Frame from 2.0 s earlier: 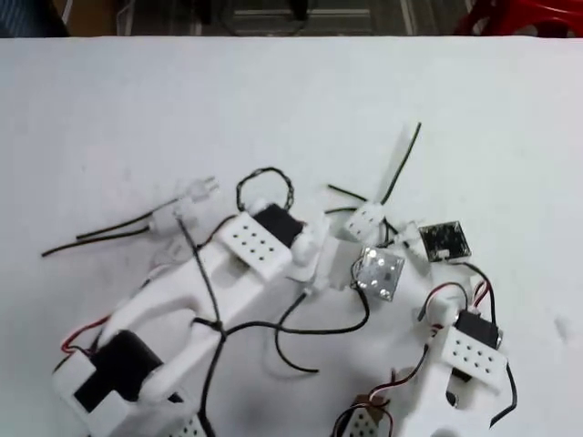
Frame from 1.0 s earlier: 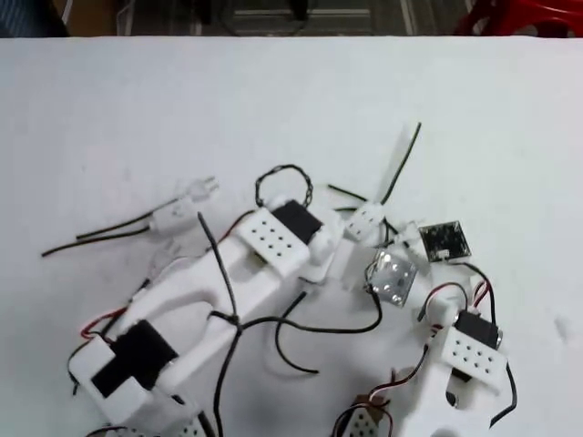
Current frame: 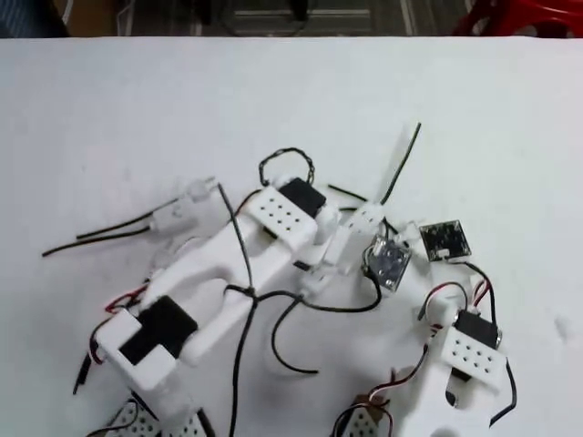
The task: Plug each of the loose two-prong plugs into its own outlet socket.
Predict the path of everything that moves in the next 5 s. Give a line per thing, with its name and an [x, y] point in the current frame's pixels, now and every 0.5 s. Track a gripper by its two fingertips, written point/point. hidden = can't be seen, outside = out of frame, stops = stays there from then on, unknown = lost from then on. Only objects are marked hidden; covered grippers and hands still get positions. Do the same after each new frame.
white outlet socket with black cord: [316, 279] [315, 277] [315, 277] [315, 277] [315, 277] [315, 277] [302, 270] [270, 262] [250, 256] [258, 257] [258, 257]
white two-prong plug with black cord: hidden hidden [293, 198] hidden hidden hidden hidden hidden [182, 204] [194, 200] [226, 176]
left gripper: [324, 259]/[319, 270] [314, 234]/[311, 247] [293, 201]/[297, 212] [208, 206]/[218, 212] [175, 206]/[187, 210] [172, 205]/[184, 208] [172, 205]/[184, 208] [173, 206]/[184, 209] [174, 206]/[186, 209] [187, 202]/[199, 206] [219, 177]/[233, 180]
right gripper: [406, 246]/[415, 243] [406, 246]/[415, 243] [406, 246]/[415, 243] [406, 244]/[415, 242] [362, 229]/[372, 226] [318, 239]/[329, 236] [304, 255]/[315, 252] [275, 258]/[286, 254] [258, 247]/[269, 243] [304, 194]/[315, 191] [336, 154]/[348, 151]

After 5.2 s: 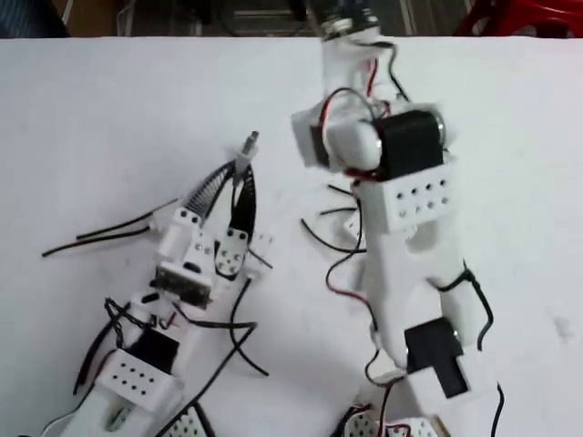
white two-prong plug with black cord: [242, 162] [244, 163] [245, 165] [245, 165] [244, 167] [242, 169] [243, 164] [243, 159] [221, 168] hidden hidden
left gripper: [235, 161]/[251, 165] [237, 162]/[252, 167] [240, 163]/[253, 168] [239, 163]/[253, 169] [238, 164]/[253, 169] [237, 165]/[252, 170] [235, 163]/[251, 168] [234, 161]/[249, 165] [215, 163]/[229, 168] [233, 174]/[246, 178] [235, 183]/[247, 183]
right gripper: [340, 147]/[352, 145] [254, 145]/[272, 136] [246, 154]/[263, 138] [237, 165]/[253, 149] [236, 164]/[251, 148] [234, 163]/[250, 147] [268, 147]/[282, 135] [302, 131]/[315, 123] [411, 162]/[422, 158] [455, 229]/[465, 230] [450, 267]/[460, 269]

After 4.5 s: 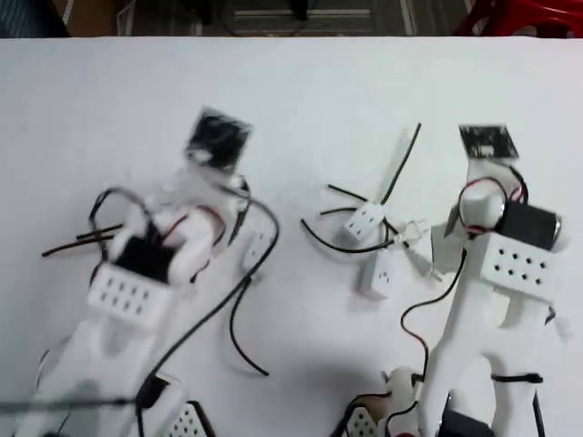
white two-prong plug with black cord: hidden hidden [244, 200] [252, 198] [253, 199] [263, 208] [261, 205] [256, 214] [253, 224] hidden hidden
left gripper: [233, 174]/[246, 178] [235, 183]/[247, 183] [237, 192]/[248, 187] [242, 197]/[251, 188] [243, 201]/[250, 190] [252, 209]/[260, 198] [251, 208]/[259, 197] [251, 214]/[272, 193] [254, 220]/[286, 191] [263, 212]/[288, 196] [272, 205]/[290, 202]
right gripper: [455, 229]/[465, 230] [450, 267]/[460, 269] [445, 297]/[455, 301] [442, 298]/[452, 302] stops

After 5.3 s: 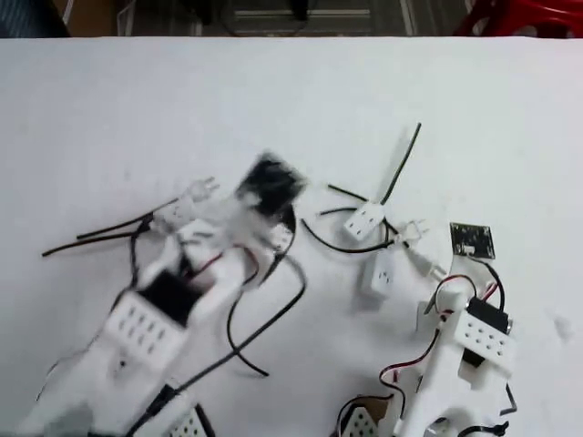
white two-prong plug with black cord: hidden [239, 291] [225, 302] [208, 317] hidden hidden hidden [257, 222] [266, 205] [285, 221] [280, 217]
left gripper: [278, 200]/[291, 206] [252, 243]/[263, 251] [233, 275]/[241, 285] [223, 292]/[229, 303] [235, 273]/[242, 283] [247, 253]/[256, 263] [256, 234]/[266, 243] [252, 214]/[269, 222] [260, 198]/[282, 204] [280, 212]/[302, 219] [273, 209]/[296, 216]
right gripper: [437, 297]/[447, 300] [437, 297]/[447, 300] [437, 298]/[447, 301] [436, 299]/[446, 302] [436, 299]/[446, 302] [436, 299]/[446, 302] [436, 299]/[446, 302] [428, 292]/[438, 295] [382, 258]/[392, 255] [339, 211]/[350, 205] [324, 190]/[335, 180]

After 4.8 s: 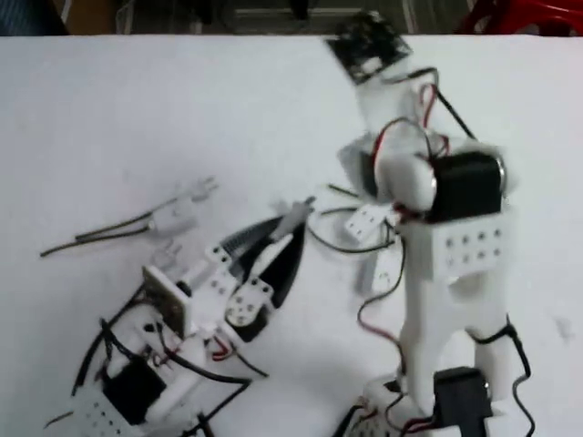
white two-prong plug with black cord: [288, 224] [269, 206] [268, 198] [257, 218] [256, 220] [253, 213] [250, 206] stops
left gripper: [282, 216]/[305, 223] [260, 199]/[281, 207] [257, 196]/[279, 203] [251, 209]/[271, 217] [248, 215]/[269, 221] [248, 204]/[269, 211] [248, 194]/[270, 201] [248, 186]/[269, 194] [246, 185]/[268, 192] [245, 186]/[268, 193] [246, 192]/[269, 199]
right gripper: [363, 178]/[374, 170] [265, 209]/[276, 196] [250, 219]/[260, 205] [233, 227]/[243, 212] [239, 224]/[249, 209] [241, 212]/[252, 198] [244, 201]/[254, 186] [244, 193]/[255, 178] [242, 191]/[253, 177] [240, 191]/[251, 177] [235, 194]/[246, 179]

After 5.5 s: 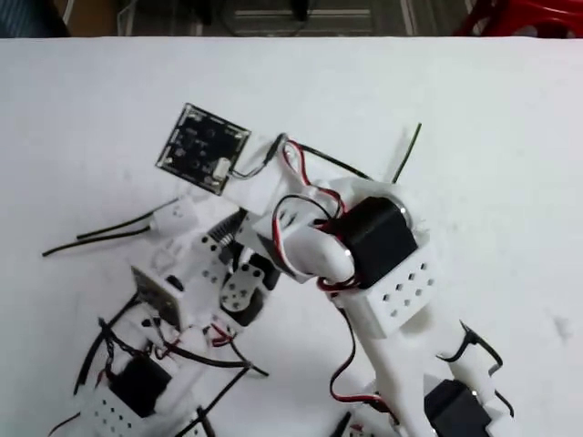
white two-prong plug with black cord: [251, 212] [257, 218] [252, 205] [247, 197] [239, 202] [231, 207] [233, 202] [262, 209] [275, 209] [272, 203] [272, 203]
left gripper: [250, 205]/[271, 212] [251, 212]/[271, 218] [247, 198]/[269, 203] [243, 187]/[264, 191] [234, 187]/[252, 189] [224, 187]/[240, 188] [223, 197]/[235, 188] [251, 207]/[262, 197] [264, 209]/[274, 199] [261, 203]/[271, 193] [261, 203]/[271, 193]
right gripper: [226, 201]/[237, 187] [238, 211]/[249, 197] [271, 201]/[282, 186] [306, 197]/[317, 183] [350, 218]/[361, 209] [394, 240]/[404, 236] [396, 267]/[406, 264] stops

